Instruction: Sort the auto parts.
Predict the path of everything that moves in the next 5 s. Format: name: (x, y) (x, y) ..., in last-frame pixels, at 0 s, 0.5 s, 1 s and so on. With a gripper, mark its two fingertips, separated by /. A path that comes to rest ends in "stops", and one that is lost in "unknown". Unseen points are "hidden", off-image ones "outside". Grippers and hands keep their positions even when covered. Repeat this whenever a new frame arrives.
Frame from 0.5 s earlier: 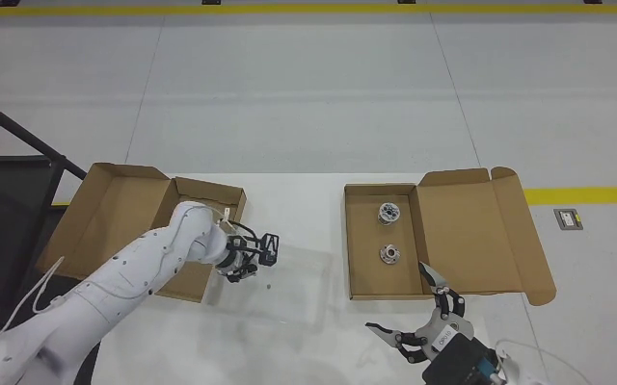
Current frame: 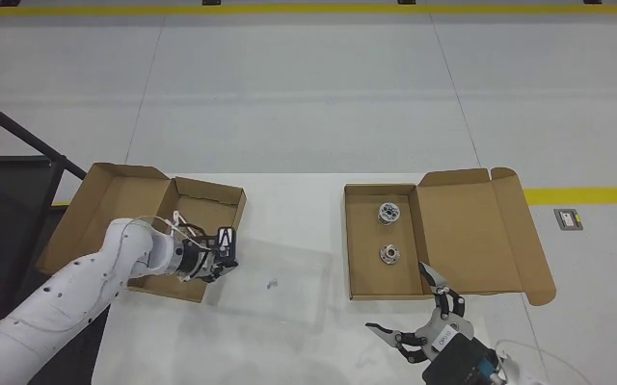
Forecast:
robot's left gripper: (237, 266)/(237, 267) (249, 262)/(244, 291) (250, 267)/(244, 293) (256, 265)/(253, 289) (267, 269)/(262, 291) (267, 273)/(263, 293) (269, 272)/(265, 291) (272, 270)/(268, 290) (274, 271)/(270, 290) (272, 278)/(272, 281) (274, 275)/(274, 277)

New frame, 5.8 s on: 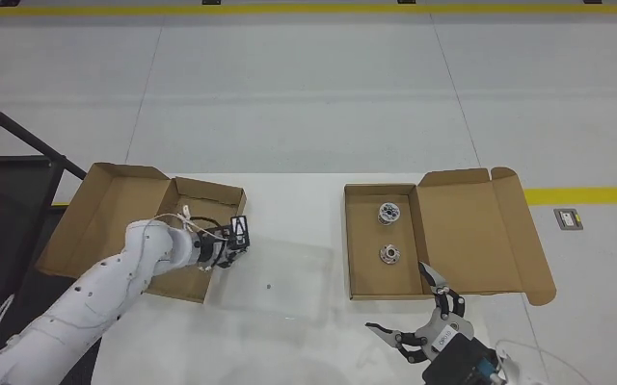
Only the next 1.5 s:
robot's left gripper: (247, 248)/(247, 250) (208, 256)/(209, 257) (181, 269)/(182, 271) (190, 260)/(192, 264)

